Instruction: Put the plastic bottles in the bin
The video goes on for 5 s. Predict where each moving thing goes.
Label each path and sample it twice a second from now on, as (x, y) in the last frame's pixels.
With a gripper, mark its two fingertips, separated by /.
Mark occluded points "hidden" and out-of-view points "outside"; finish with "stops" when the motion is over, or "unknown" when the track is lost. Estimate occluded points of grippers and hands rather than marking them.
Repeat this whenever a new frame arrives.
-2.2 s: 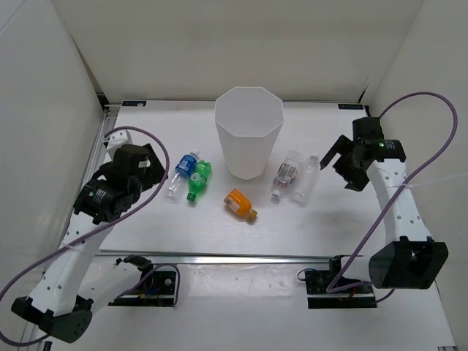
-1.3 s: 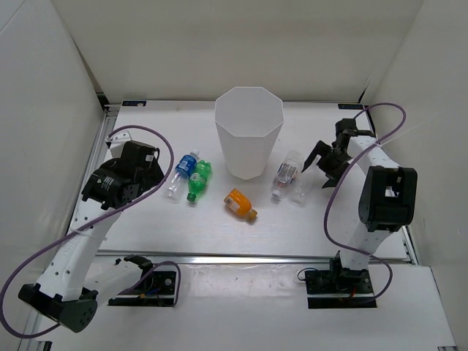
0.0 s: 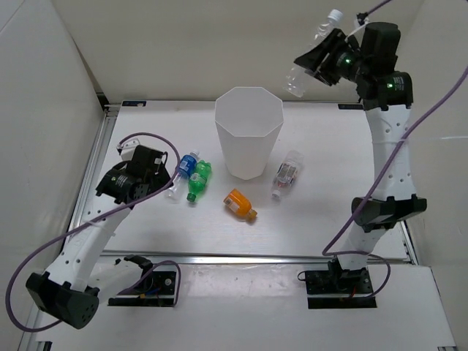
clear unlabelled bottle: (313, 54) (244, 105) hidden (253, 149) (256, 142) (251, 133) stops
blue-label bottle: (182, 175) (182, 175) (183, 174) (181, 172) (178, 171) (186, 77) (215, 85) (246, 149) hidden hidden hidden
clear bottle with dark label: (287, 175) (287, 175) (287, 175) (287, 175) (287, 175) (287, 175) (287, 175) (287, 175) (289, 176) (294, 178) (316, 105)
green bottle: (199, 180) (199, 180) (199, 180) (206, 182) (217, 185) (220, 187) stops
robot's left gripper: (139, 194)/(164, 183) (147, 184)/(173, 177) (155, 175)/(180, 173) (166, 174)/(188, 174) (170, 180)/(180, 179) (183, 90)/(196, 84) (239, 87)/(259, 86) (202, 98)/(228, 96) (156, 171)/(181, 163) (150, 180)/(175, 170) (159, 184)/(184, 177)
robot's right gripper: (297, 61)/(306, 69) (245, 94)/(265, 104) (276, 99)/(299, 108) (279, 117)/(303, 125) (280, 121)/(304, 129) (278, 132)/(302, 140) (289, 135)/(313, 145) (297, 161)/(319, 175) (284, 170)/(304, 182) (288, 176)/(297, 181) (306, 100)/(317, 108)

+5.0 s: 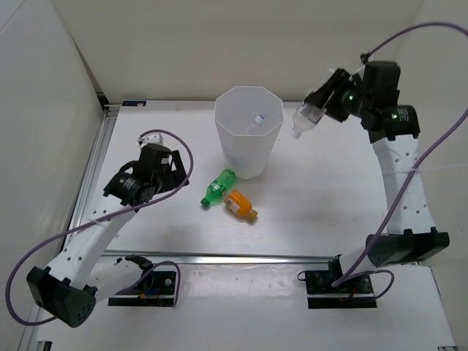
clear bottle with dark label: (316, 105) (266, 101) (259, 137) (258, 140) hidden hidden hidden hidden hidden hidden hidden
green bottle: (220, 187) (220, 187) (220, 187) (220, 188) (218, 191) (220, 140) (240, 75) (252, 103) (258, 120) (256, 118) (254, 116)
orange bottle: (240, 205) (240, 205) (240, 205) (241, 204) (246, 202) (253, 196) (259, 190) (259, 191) (257, 192) (254, 189) (250, 172)
white octagonal bin: (249, 132) (249, 132) (249, 132) (250, 130) (252, 127) (252, 127) (252, 127) (252, 127) (252, 127) (250, 123) (249, 121)
robot's left gripper: (159, 184)/(184, 177) (171, 183)/(196, 180) (191, 185)/(214, 188) (206, 186)/(226, 193) (214, 185)/(231, 189) (195, 165)/(213, 167) (231, 53)/(258, 57) (206, 97)/(232, 98) (157, 165)/(181, 159) (155, 192)/(180, 187) (151, 196)/(176, 190)
robot's right gripper: (306, 100)/(317, 108) (260, 86)/(280, 99) (288, 102)/(310, 113) (291, 114)/(314, 124) (289, 123)/(311, 133) (288, 127)/(310, 136) (289, 126)/(311, 136) (291, 155)/(314, 164) (262, 199)/(286, 194) (249, 191)/(271, 184) (245, 189)/(260, 183)

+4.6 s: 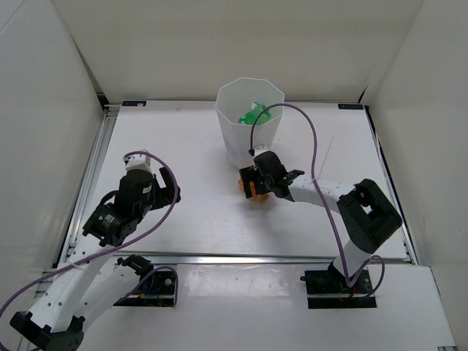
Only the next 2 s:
orange bottle: (253, 189) (249, 166) (245, 140) (246, 100) (245, 99)
robot's left gripper: (154, 194)/(178, 188) (151, 197)/(176, 190) (150, 193)/(175, 186) (150, 193)/(175, 186) (138, 194)/(163, 184)
robot's right gripper: (246, 189)/(266, 182) (247, 190)/(262, 186) (237, 134)/(256, 129) (241, 81)/(268, 79) (274, 96)/(301, 100)

